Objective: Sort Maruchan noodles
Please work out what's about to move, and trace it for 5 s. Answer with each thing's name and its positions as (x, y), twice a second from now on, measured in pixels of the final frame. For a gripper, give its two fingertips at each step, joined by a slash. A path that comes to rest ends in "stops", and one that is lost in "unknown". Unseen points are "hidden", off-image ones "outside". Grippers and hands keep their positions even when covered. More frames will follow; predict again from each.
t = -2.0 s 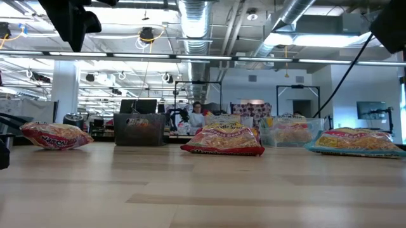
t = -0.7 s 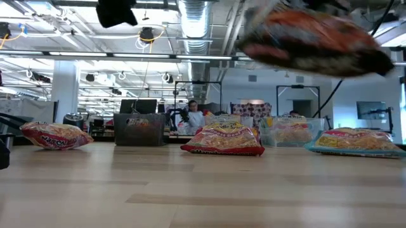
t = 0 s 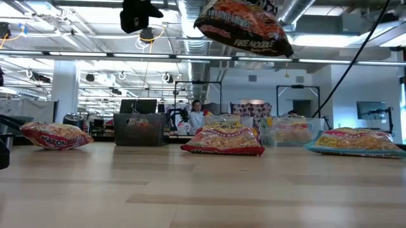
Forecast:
black Fire Noodle packet: (244, 24) (227, 28) (230, 29) (229, 30) (229, 32) (231, 32) (222, 39) (197, 73) (173, 102) (160, 115) (151, 130)
robot's left gripper: (162, 15)/outside (169, 21)/(170, 2) (184, 19)/outside (193, 22)/(192, 2) (203, 20)/outside (205, 16)/(203, 7) (205, 10)/(205, 10) (194, 34)/(194, 34) (173, 61)/(173, 61) (152, 76)/(152, 75) (154, 83)/(152, 77)
robot's right gripper: (252, 4)/(252, 4) (235, 12)/(234, 12) (234, 14)/(234, 14) (233, 16)/(233, 16) (231, 19)/(231, 19) (231, 19)/(231, 19) (232, 18)/(231, 19) (238, 20)/(235, 22) (255, 27)/(251, 28) (264, 30)/(261, 31) (267, 30)/(263, 31)

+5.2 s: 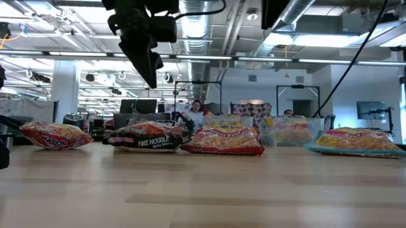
black Fire Noodle packet: (147, 136) (147, 137) (164, 138) (163, 137) (151, 110) (140, 82) (142, 87) (144, 93) (143, 107) (144, 112) (144, 114)
red Maruchan ramen packet: (223, 139) (223, 139) (240, 140) stops
robot's left gripper: (155, 87)/(150, 80) (155, 127)/(149, 124) (155, 140)/(152, 140) (150, 139)/(150, 139) (142, 108)/(142, 108) (142, 72)/(142, 72) (144, 74)/(144, 74) (147, 82)/(147, 82) (145, 98)/(145, 98) (145, 104)/(144, 104) (143, 100)/(142, 102)
robot's right gripper: (270, 29)/(266, 31) (276, 26)/(271, 28) stops

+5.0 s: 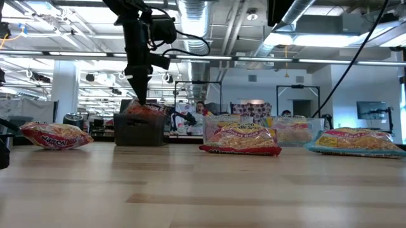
robot's left gripper: (143, 100)/(142, 102) (148, 97)/(147, 95) (138, 109)/(137, 106) (131, 115)/(132, 112) (130, 112)/(131, 109) (139, 93)/(140, 89) (133, 53)/(130, 45) (121, 35)/(117, 25) (116, 40)/(112, 31) stops
robot's right gripper: (279, 25)/(273, 28) (279, 25)/(273, 28) (279, 25)/(273, 28) (279, 25)/(273, 28) (279, 25)/(273, 28) (278, 25)/(273, 28) (282, 32)/(274, 37) (291, 80)/(280, 82) (247, 93)/(243, 95) (243, 116)/(242, 116) (243, 134)/(243, 132)

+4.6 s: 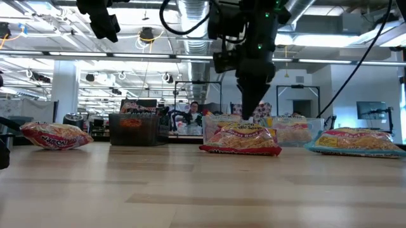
red Maruchan ramen packet: (240, 140) (242, 141) (242, 140) (241, 133) (237, 122) (226, 103) (226, 108) (226, 113) (226, 117) (226, 122) (227, 127)
robot's right gripper: (244, 120)/(244, 120) (246, 137)/(246, 134) (246, 147)/(247, 145) (247, 157)/(247, 157) (241, 129)/(241, 129) (226, 100)/(226, 100) (228, 96)/(228, 95) (227, 105)/(227, 105) (228, 115)/(228, 114) (230, 118)/(228, 115) (230, 117)/(226, 110)

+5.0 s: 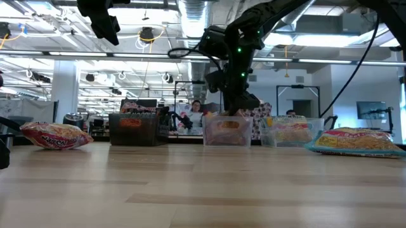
robot's left gripper: (116, 43)/(113, 36) (116, 44)/(113, 37) (117, 46)/(114, 39) (112, 47)/(109, 41) (107, 49)/(103, 42) stops
robot's right gripper: (230, 117)/(226, 110) (233, 100)/(230, 95) (270, 89)/(266, 86) (281, 84)/(277, 86) (355, 61)/(345, 65) outside outside outside outside outside outside

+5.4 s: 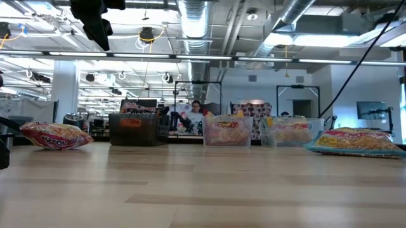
teal Maruchan beef ramen packet: hidden hidden hidden (385, 148) (375, 143) (375, 145) (376, 149) (381, 153) (374, 144) (365, 131) (333, 93)
robot's right gripper: outside outside outside (373, 139)/(373, 140) (373, 115)/(373, 116) (376, 119)/(376, 122) (395, 112)/(398, 126) outside outside (376, 130)/(376, 130) (340, 85)/(340, 85)

